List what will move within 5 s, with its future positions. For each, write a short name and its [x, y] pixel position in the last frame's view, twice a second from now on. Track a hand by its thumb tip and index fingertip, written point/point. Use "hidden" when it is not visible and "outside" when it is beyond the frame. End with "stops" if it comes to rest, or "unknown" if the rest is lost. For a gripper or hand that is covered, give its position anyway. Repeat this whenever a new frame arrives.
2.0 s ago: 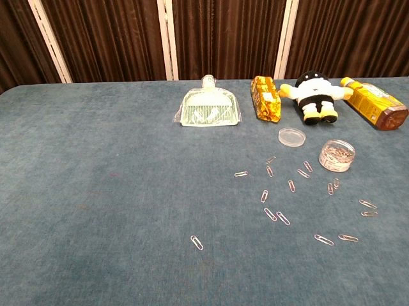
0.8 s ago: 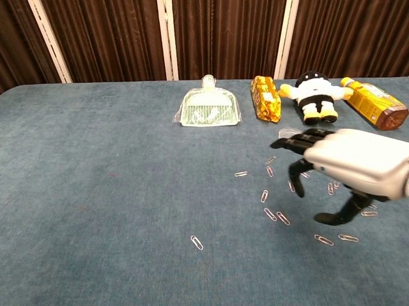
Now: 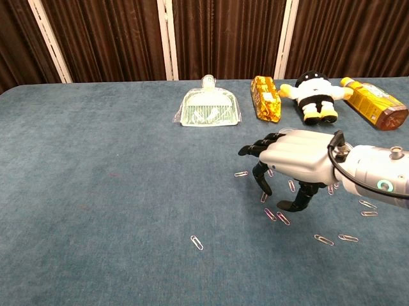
metal paper clip: [264, 196] [264, 196] [264, 196] [264, 196] [266, 195] [272, 194] [279, 192] [291, 179] [315, 154] [344, 138] [346, 143]
right robot hand: [278, 205]/[270, 194] [270, 201]/[263, 192] [270, 201]/[263, 192] [266, 202]/[259, 194] [262, 201]/[260, 196] [266, 199]/[266, 196] [271, 196]/[273, 193] [284, 183]/[285, 179] [308, 157]/[310, 154] [337, 140]/[339, 136] [341, 145]/[342, 141]

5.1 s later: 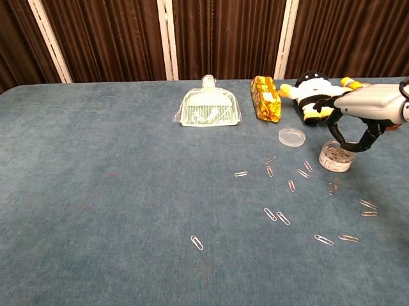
metal paper clip: [347, 144] [344, 147] [340, 152] [340, 152] hidden hidden hidden hidden hidden hidden hidden
metal paper clip: [241, 174] [241, 174] [241, 174] [241, 174] [241, 174] [241, 174] [241, 174] [242, 175] [243, 177] [247, 177] [254, 175]
right robot hand: [341, 146]/[343, 142] [346, 146]/[339, 139] [346, 151]/[328, 137] [326, 164]/[308, 148] [291, 171]/[276, 157] [268, 175]/[256, 162] [251, 178]/[243, 168] [244, 180]/[242, 174] [243, 180]/[243, 175] [247, 180]/[248, 175] [254, 177]/[255, 173]

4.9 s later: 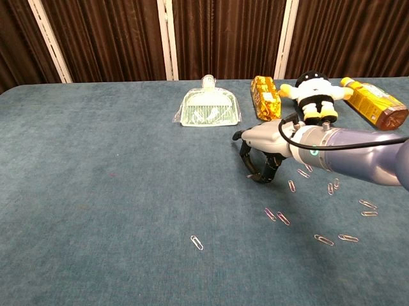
metal paper clip: [253, 175] [258, 173] [272, 162] [300, 145] [326, 138] [336, 141] [339, 143] [336, 151] stops
right robot hand: [253, 178]/[254, 173] [259, 176]/[261, 171] [272, 165]/[275, 161] [300, 148]/[303, 143] [326, 140]/[330, 136] [336, 143]/[340, 139] [341, 145]/[344, 141] [341, 147]/[325, 131] [348, 145]/[330, 125] [361, 170]/[345, 147] [375, 210]/[365, 188]

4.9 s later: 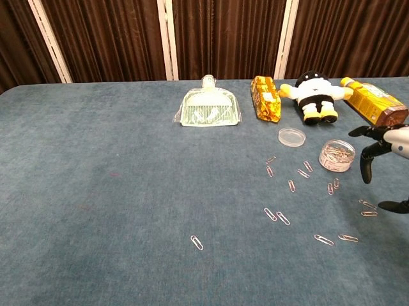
metal paper clip: [348, 238] [348, 238] [348, 238] [348, 238] [348, 238] [348, 237] [347, 237] [353, 229] [353, 206] [349, 172] [343, 149]
right robot hand: [379, 205]/[367, 182] [361, 230]/[353, 210] [349, 243]/[343, 227] [346, 241]/[343, 231] [347, 241]/[347, 235] [345, 240]/[347, 235] [344, 239]/[347, 234] [352, 232]/[353, 226] [353, 209]/[353, 204] [349, 175]/[350, 171] [343, 151]/[344, 148]

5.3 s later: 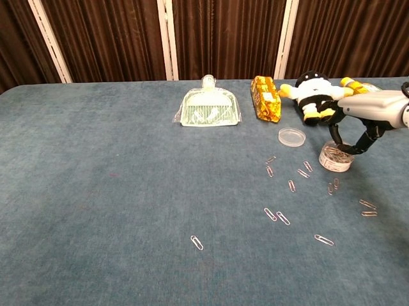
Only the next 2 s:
right robot hand: [338, 147]/[339, 143] [340, 145]/[340, 142] [346, 143]/[340, 137] [350, 142]/[339, 131] outside

